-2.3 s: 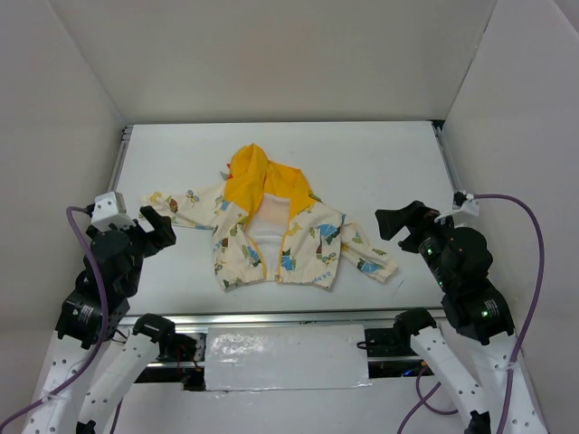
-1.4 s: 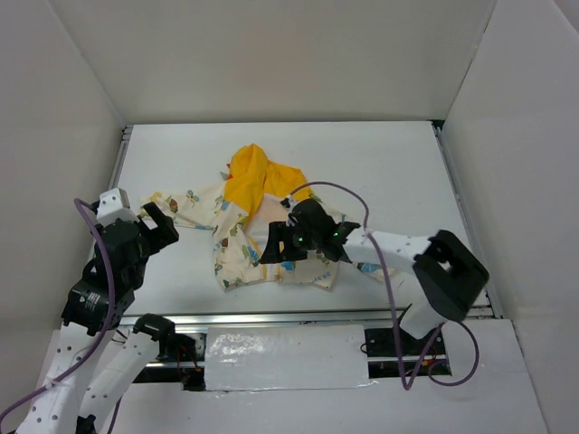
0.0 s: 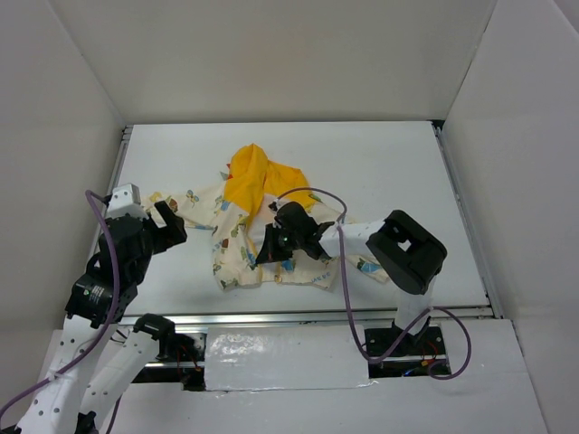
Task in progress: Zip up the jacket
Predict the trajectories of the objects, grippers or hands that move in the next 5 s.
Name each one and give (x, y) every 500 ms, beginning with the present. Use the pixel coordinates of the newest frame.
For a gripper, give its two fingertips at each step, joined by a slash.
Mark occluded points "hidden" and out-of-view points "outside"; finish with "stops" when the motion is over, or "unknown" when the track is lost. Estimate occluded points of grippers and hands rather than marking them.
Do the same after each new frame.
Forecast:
robot's left gripper: (150, 227)/(181, 217) (212, 250)/(230, 248) (232, 259)/(244, 258) (240, 256)/(247, 256) (244, 258)/(247, 258) (246, 260)/(246, 260) (248, 259)/(248, 259) (245, 259)/(247, 259) (245, 261)/(249, 261) (246, 261)/(251, 261) (251, 261)/(251, 261)
robot's right gripper: (257, 261)/(257, 261) (250, 244)/(250, 244) (248, 244)/(248, 244) (246, 244)/(246, 244) (246, 244)/(246, 244) (251, 251)/(258, 252) (248, 259)/(251, 259) (247, 258)/(247, 258) (249, 257)/(249, 257) (251, 254)/(251, 254) (254, 253)/(254, 253)

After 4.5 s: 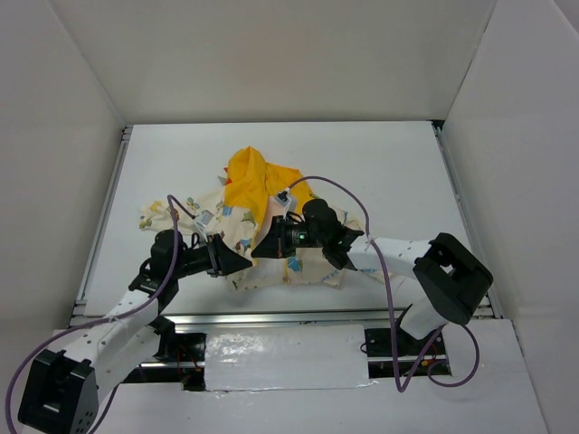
robot's right gripper: (252, 254)/(252, 254) (255, 253)/(255, 253) (257, 253)/(257, 253) (258, 254)/(258, 254) (258, 253)/(258, 253) (258, 253)/(258, 253) (264, 251)/(271, 250) (290, 273)/(304, 271) (293, 272)/(304, 270) (294, 276)/(297, 275) (292, 262)/(292, 262)

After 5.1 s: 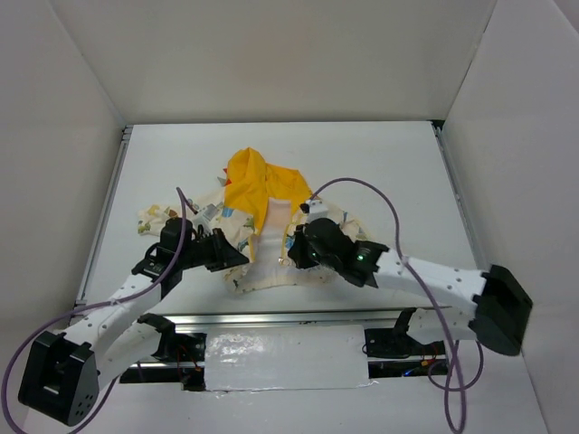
robot's left gripper: (247, 258)/(247, 258) (257, 245)/(257, 245) (256, 238)/(256, 238) (257, 235)/(257, 235) (260, 234)/(260, 234) (260, 240)/(260, 240) stops
robot's right gripper: (289, 254)/(289, 254) (294, 248)/(294, 248) (289, 226)/(289, 226) (285, 243)/(285, 243) (278, 251)/(278, 251) (282, 242)/(282, 242) stops

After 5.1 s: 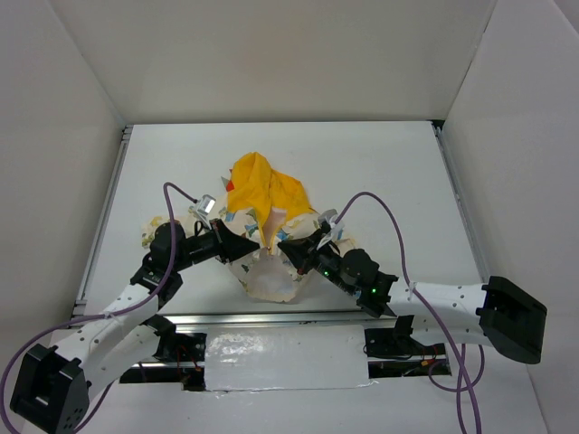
robot's left gripper: (258, 243)/(258, 243) (259, 244)/(259, 244) (260, 246)/(260, 246) (259, 253)/(259, 253) (257, 259)/(257, 259) (253, 247)/(253, 247) stops

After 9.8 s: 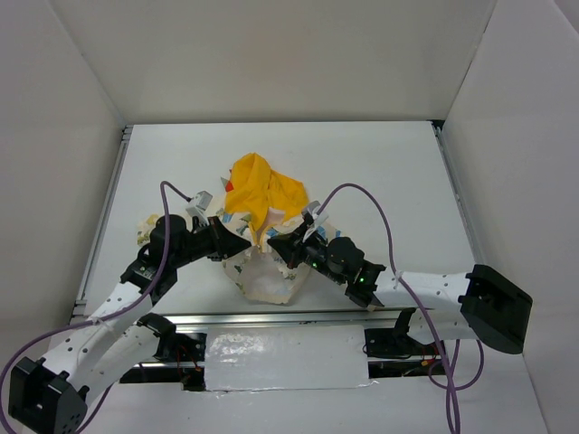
robot's left gripper: (249, 242)/(250, 242) (249, 242)/(250, 242) (250, 242)/(250, 242) (250, 242)/(250, 242) (251, 243)/(251, 243) (254, 247)/(254, 247) (254, 252)/(255, 252) (256, 255)/(257, 255) (255, 255)/(255, 255) (254, 256)/(259, 257) (258, 256)/(260, 256)

